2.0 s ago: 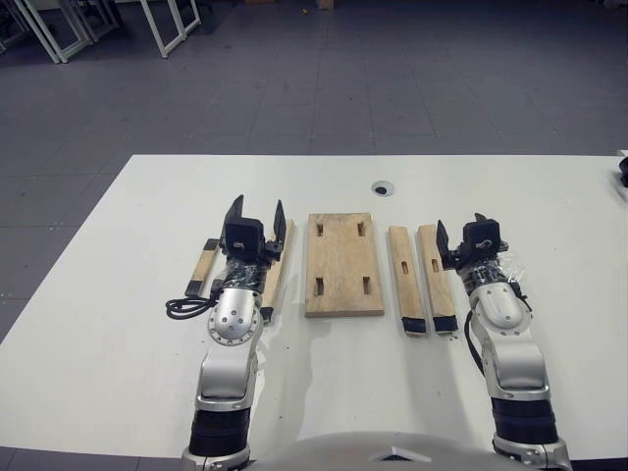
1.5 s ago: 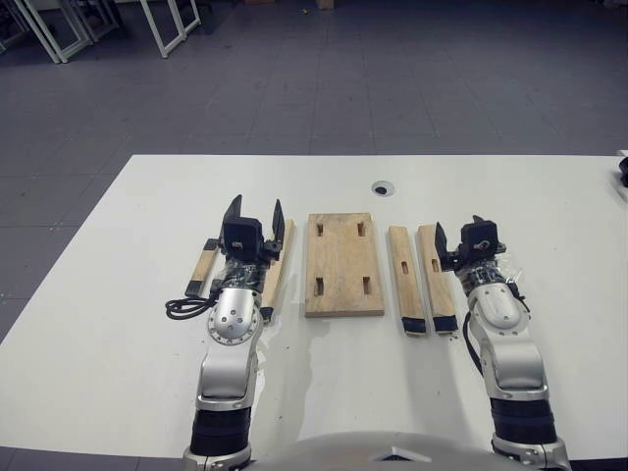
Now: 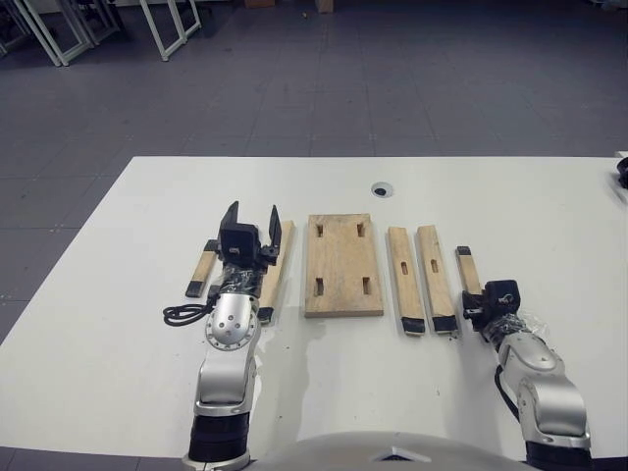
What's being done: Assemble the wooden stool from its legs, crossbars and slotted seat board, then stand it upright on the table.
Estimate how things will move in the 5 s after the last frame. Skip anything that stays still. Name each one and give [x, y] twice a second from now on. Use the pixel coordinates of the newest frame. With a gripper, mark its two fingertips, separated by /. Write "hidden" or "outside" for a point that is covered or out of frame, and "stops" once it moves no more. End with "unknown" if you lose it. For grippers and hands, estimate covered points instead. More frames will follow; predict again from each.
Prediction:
short wooden crossbar with black ends: [470, 276] [424, 259] [378, 243] [316, 227] [241, 221] [221, 250] [227, 241] stops
left gripper: [237, 201]/[275, 204] [271, 198]/[297, 198] [305, 195]/[319, 191] [290, 190]/[298, 184] [215, 191]/[225, 186] [201, 223]/[212, 219] [206, 196]/[219, 195] [147, 89]/[174, 89] [190, 152]/[210, 152] [169, 198]/[199, 197] [221, 301]/[251, 298]
right gripper: [464, 292]/[485, 289] [427, 278]/[444, 269] [390, 264]/[403, 248] [375, 263]/[386, 241] [391, 280]/[403, 254] [398, 281]/[411, 257] [400, 284]/[412, 260] [400, 283]/[413, 258] [400, 281]/[413, 257] stops

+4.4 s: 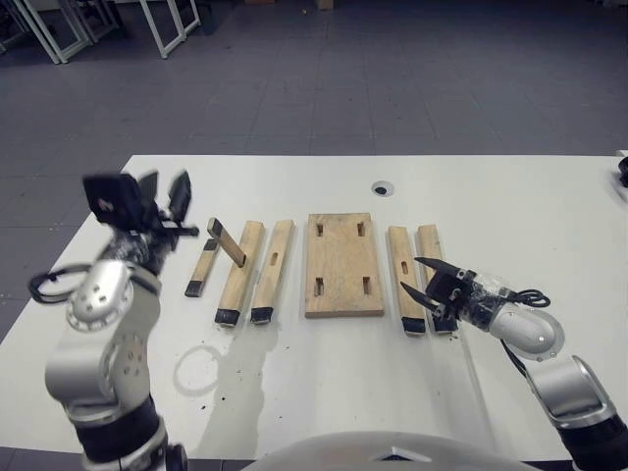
slotted wooden seat board: [342, 264] [342, 264] [342, 264] [342, 264] [342, 264] [342, 264] [342, 264] [338, 276] [330, 280] [322, 285] [322, 286]
short wooden crossbar with black ends: [227, 242] [227, 242] [229, 235] [270, 197] [312, 160] [343, 126] [383, 154] [372, 150] [355, 172] [338, 194] [341, 198]
slotted wooden leg with black tip: [240, 274] [240, 274] [247, 267] [305, 234] [363, 200] [402, 174] [433, 184] [422, 169] [401, 184] [379, 200] [381, 202]
left gripper: [156, 172]/[185, 171] [220, 303]/[251, 300] [228, 291]/[251, 289] [267, 271]/[287, 273] [305, 250]/[324, 256] [326, 234]/[343, 243] [301, 275]/[322, 282] [299, 289]/[316, 300] [289, 290]/[305, 301] [279, 290]/[293, 302] [276, 289]/[289, 300]
right gripper: [400, 282]/[414, 258] [402, 279]/[416, 256] [400, 267]/[417, 246] [382, 242]/[391, 230] [363, 216]/[365, 213] [359, 191]/[354, 193] [391, 204]/[395, 199] [381, 196]/[391, 186] [367, 212]/[377, 199] [353, 227]/[363, 211] [356, 230]/[368, 213]

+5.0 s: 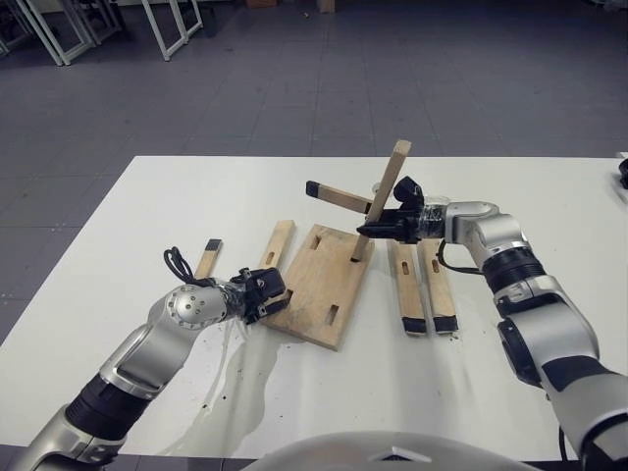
slotted wooden seat board: [322, 286] [325, 287] [325, 287] [330, 277] [335, 268] [339, 265] [343, 263] [360, 265] [386, 269] [391, 270] [391, 270]
short wooden crossbar with black ends: [341, 198] [344, 198] [344, 198] [345, 191] [345, 183] [350, 180] [355, 178] [372, 179] [396, 183] stops
slotted wooden leg with black tip: [381, 202] [386, 202] [386, 202] [385, 193] [384, 183] [388, 180] [394, 178] [412, 179] [438, 181] [446, 182] [446, 182]
slotted wooden leg with black tip: [265, 271] [263, 271] [263, 271] [267, 271] [270, 272] [274, 271] [278, 269] [281, 271] [284, 275] [279, 276] [279, 276]
slotted wooden leg with black tip: [406, 280] [406, 280] [406, 280] [406, 280] [406, 280] [406, 280] [406, 280] [418, 281] [437, 284] stops
slotted wooden leg with black tip: [437, 279] [437, 279] [437, 279] [437, 279] [437, 279] [451, 210] [469, 125] [454, 88] [417, 85] [358, 110] [321, 157]
left gripper: [276, 289]/[289, 300] [281, 289]/[294, 300] [281, 289]/[294, 300] [286, 280]/[301, 288] [290, 270]/[307, 276] [290, 268]/[306, 274] [287, 269]/[303, 275] [288, 271]/[303, 278] [290, 276]/[304, 283] [282, 195]/[308, 208] [332, 165]/[345, 166]
right gripper: [356, 230]/[368, 213] [423, 217]/[435, 193] [370, 77]/[395, 60] [399, 180]/[422, 175] [429, 283]/[449, 290] [445, 246]/[469, 251] [457, 174]/[488, 174] [444, 144]/[476, 141] [412, 142]/[443, 136] [372, 175]/[396, 164] [374, 235]/[383, 213]

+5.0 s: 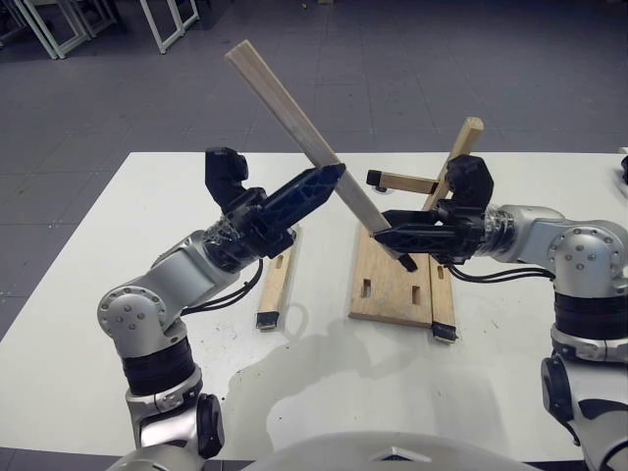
slotted wooden seat board: [391, 270] [391, 270] [391, 270] [400, 282] [409, 294] [415, 297] [414, 295] [403, 302] [400, 308] stops
short wooden crossbar with black ends: [401, 184] [401, 184] [401, 184] [400, 195] [399, 206] [398, 209] [392, 207] [379, 215] [377, 220] stops
slotted wooden leg with black tip: [446, 182] [446, 182] [446, 182] [444, 189] [443, 197] [441, 197] [433, 192] [420, 197] [420, 204] stops
slotted wooden leg with black tip: [441, 285] [441, 285] [441, 285] [449, 285] [457, 285] [464, 285] [469, 284] stops
slotted wooden leg with black tip: [321, 157] [310, 182] [242, 164] [255, 186] [269, 208] [300, 212] [328, 212] [325, 225] [331, 226] [334, 223] [338, 223]
left gripper: [332, 165]/[345, 166] [332, 179]/[348, 180] [263, 161]/[275, 162] [275, 183]/[287, 187] [287, 204]/[300, 212] [316, 208]/[329, 220] [343, 207]/[353, 223] [341, 222]/[349, 237] [342, 224]/[353, 239] [346, 222]/[356, 236] [350, 223]/[360, 238]
right gripper: [374, 235]/[383, 213] [368, 253]/[375, 227] [398, 276]/[404, 246] [406, 287]/[423, 279] [414, 298]/[442, 313] [425, 271]/[450, 297] [428, 238]/[443, 266] [417, 237]/[427, 265] [427, 216]/[429, 252] [494, 67]/[458, 112] [443, 115]/[422, 144]

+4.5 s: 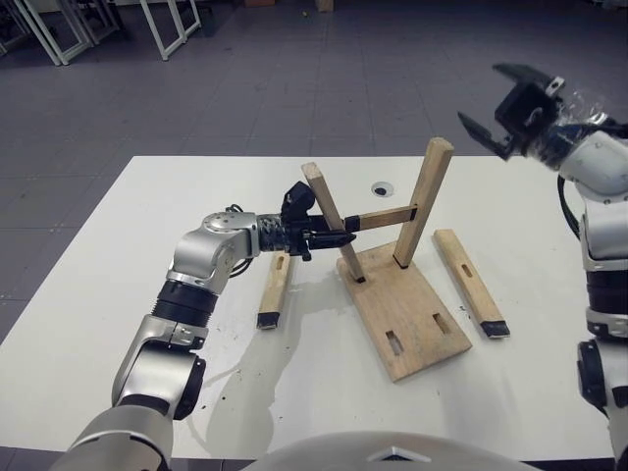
slotted wooden seat board: [400, 308] [401, 308] [401, 309] [403, 306] [400, 299] [393, 295] [389, 296] [385, 298] stops
short wooden crossbar with black ends: hidden hidden hidden hidden hidden hidden hidden [203, 267] [232, 234] [279, 178] [327, 123]
slotted wooden leg with black tip: [334, 223] [338, 223] [343, 223] [345, 222] [343, 215] [338, 209] stops
left gripper: [346, 222]/[356, 236] [350, 223]/[360, 238] [353, 224]/[363, 239] [356, 223]/[365, 238] [344, 217]/[356, 232] [306, 222]/[322, 236] [261, 246]/[274, 256] [215, 270]/[226, 276] [218, 250]/[232, 257] [255, 202]/[273, 214] [291, 153]/[314, 170]
right gripper: [494, 67]/[458, 112] [443, 115]/[422, 144] [392, 163]/[386, 177] [362, 173]/[363, 178] [390, 148]/[390, 153] [429, 165]/[429, 171] [422, 200]/[422, 205] [416, 235]/[416, 239] [395, 213]/[396, 216] [364, 153]/[369, 153] [333, 93]/[341, 91]

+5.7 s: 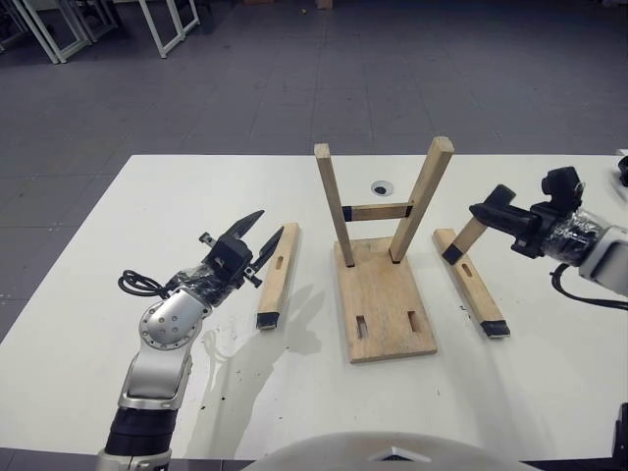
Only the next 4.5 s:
short wooden crossbar with black ends: [478, 225] [489, 239] [494, 245] [498, 249] [498, 249] [496, 249] [497, 234] [543, 156] [524, 74] [432, 3]
slotted wooden leg with black tip: [471, 283] [472, 281] [480, 281] [486, 282] [486, 282] [486, 282] [490, 267] [510, 192] [478, 123] [391, 74]
left gripper: [264, 210]/[284, 227] [265, 209]/[285, 226] [263, 208]/[283, 224] [261, 208]/[281, 223] [258, 210]/[278, 225] [252, 216]/[272, 229] [248, 217]/[269, 230] [236, 205]/[258, 215] [242, 165]/[264, 169] [267, 100]/[289, 95]
right gripper: [470, 208]/[479, 204] [484, 224]/[494, 220] [494, 220]/[506, 218] [498, 209]/[514, 209] [496, 178]/[516, 177] [529, 194]/[556, 199] [478, 270]/[514, 282] [496, 216]/[530, 222] [473, 163]/[505, 163] [405, 123]/[436, 116]

